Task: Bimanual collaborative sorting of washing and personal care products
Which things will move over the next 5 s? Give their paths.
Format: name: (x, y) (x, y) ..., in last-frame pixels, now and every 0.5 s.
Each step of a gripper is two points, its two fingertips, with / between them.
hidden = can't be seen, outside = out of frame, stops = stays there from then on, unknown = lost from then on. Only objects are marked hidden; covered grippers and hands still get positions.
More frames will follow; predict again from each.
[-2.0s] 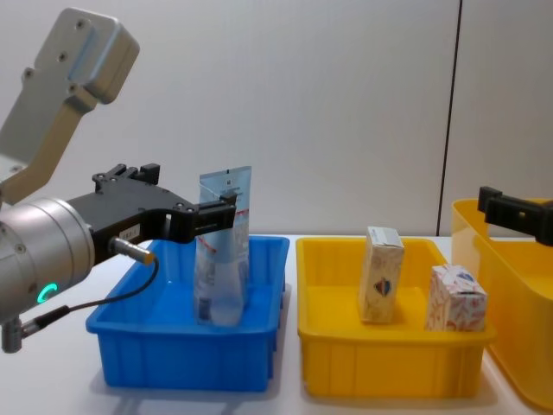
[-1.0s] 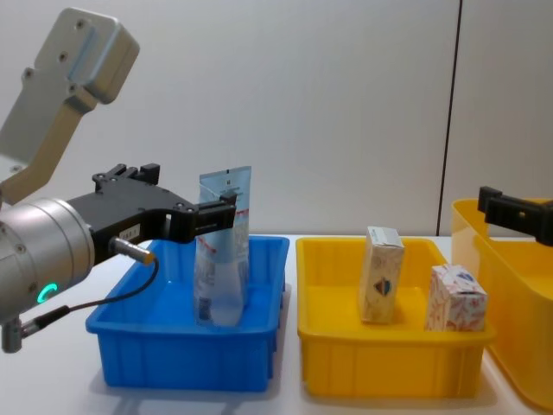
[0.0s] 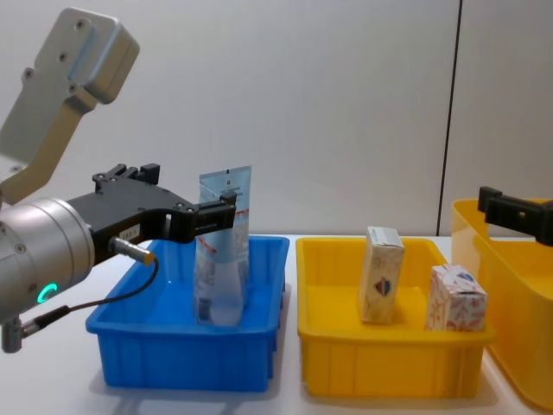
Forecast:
light blue and clear cleanser tube: (218, 258) (218, 258) (218, 258) (218, 258) (218, 257) (218, 256) (218, 253) (218, 249) (219, 245) (220, 206) (240, 169)
left gripper: (152, 174)/(229, 207) (160, 182)/(238, 213) (169, 211)/(246, 236) (179, 233)/(252, 250) (186, 241)/(255, 253) (193, 246)/(257, 254) (200, 247)/(257, 252) (206, 242)/(254, 245) (212, 238)/(251, 238) (220, 196)/(250, 195) (246, 156)/(270, 156)

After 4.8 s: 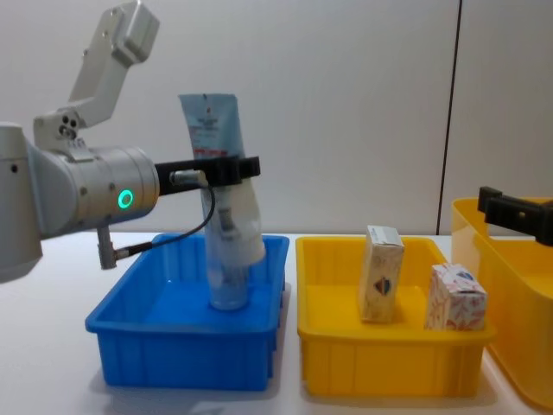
light blue and clear cleanser tube: (225, 179) (264, 154) (297, 155) (330, 156) (344, 157) (347, 157) (348, 157) (348, 157) (346, 158) (343, 163) (401, 145)
left gripper: (229, 168)/(254, 167) (272, 139)/(293, 139) (308, 139)/(326, 138) (344, 138)/(359, 138) (360, 139)/(374, 138) (362, 139)/(376, 138) (364, 139)/(378, 138) (364, 139)/(378, 138) (363, 140)/(377, 139) (350, 141)/(386, 138) (345, 141)/(389, 138)
right gripper: (486, 200)/(551, 182) (486, 200)/(551, 182) (476, 200)/(547, 183) (465, 201)/(540, 185) (429, 209)/(503, 188) (376, 223)/(446, 191) (334, 233)/(401, 192) (320, 226)/(394, 187) (321, 216)/(377, 189) (325, 215)/(373, 193) (388, 200)/(424, 183)

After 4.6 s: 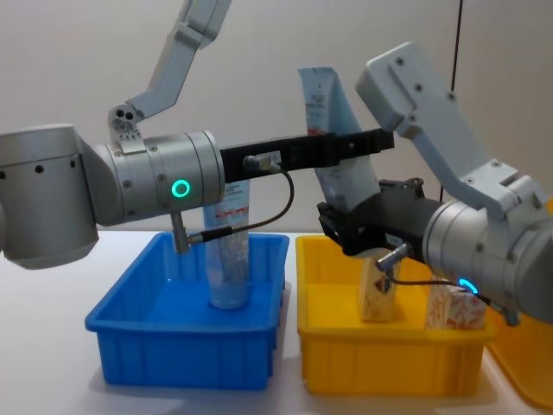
light blue and clear cleanser tube: (342, 164) (416, 140) (490, 115) (549, 95) hidden hidden hidden hidden hidden hidden hidden
left gripper: (347, 141)/(388, 138) (344, 141)/(390, 138) (341, 142)/(392, 138) (339, 142)/(393, 137) (339, 142)/(393, 137) (339, 142)/(393, 137) (339, 142)/(393, 137) (339, 142)/(393, 137) (339, 142)/(393, 137) (339, 142)/(393, 137) (322, 154)/(378, 155)
right gripper: (326, 215)/(372, 194) (404, 196)/(437, 180) (482, 178)/(501, 166) (544, 163)/(551, 156) outside outside outside outside outside outside outside

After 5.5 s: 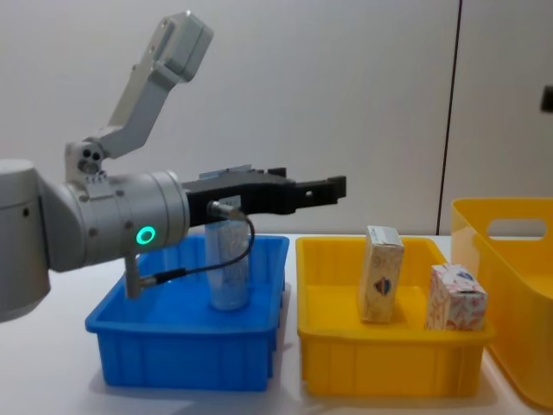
left gripper: (279, 176)/(340, 187) (234, 187)/(300, 205) (188, 184)/(259, 212) (168, 178)/(242, 209) (152, 174)/(229, 207) stops
right gripper: (547, 99)/(551, 91) (496, 175)/(551, 159) (486, 200)/(551, 182) (479, 207)/(551, 193) (470, 222)/(549, 209) (449, 262)/(529, 246) (426, 285)/(505, 270) (420, 292)/(501, 277) (422, 295)/(504, 279) (413, 297)/(495, 278) (402, 276)/(485, 259)

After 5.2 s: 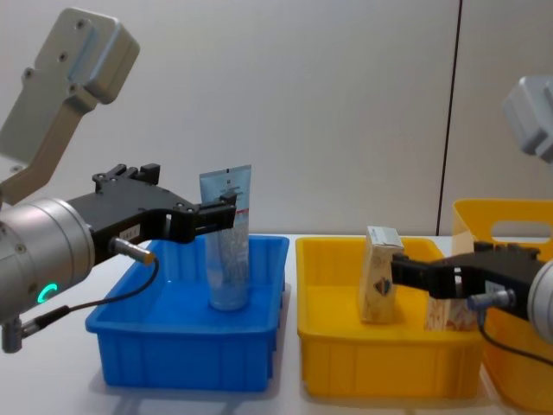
tall yellow basket with handles: (510, 297) (510, 297) (510, 297) (510, 297) (510, 297) (512, 293) (514, 290) (515, 289) (517, 285) stops
right gripper: (398, 267)/(481, 252) (397, 265)/(481, 248) (389, 308)/(469, 285) (402, 328)/(481, 304) (418, 338)/(499, 316) (428, 332)/(510, 309) (436, 326)/(519, 304) (432, 319)/(515, 299) (427, 311)/(511, 292) stops

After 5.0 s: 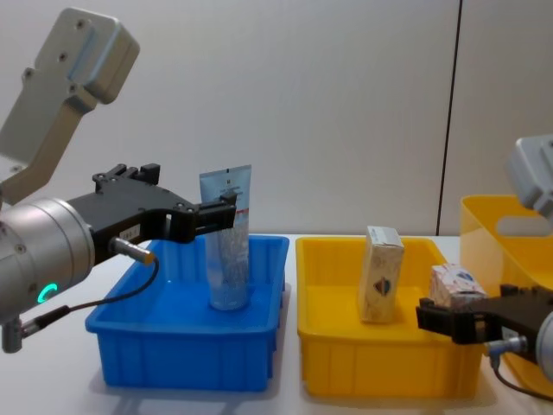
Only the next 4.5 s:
pink patterned soap box: (455, 309) (455, 309) (455, 309) (452, 308) (444, 303) (437, 267) (447, 163) (512, 88) (544, 117) (550, 171)
right gripper: (424, 312)/(507, 294) (415, 310)/(498, 292) (409, 307)/(491, 289) (417, 304)/(483, 289) (429, 296)/(471, 285) (430, 254)/(467, 245) (450, 140)/(484, 136) outside outside outside

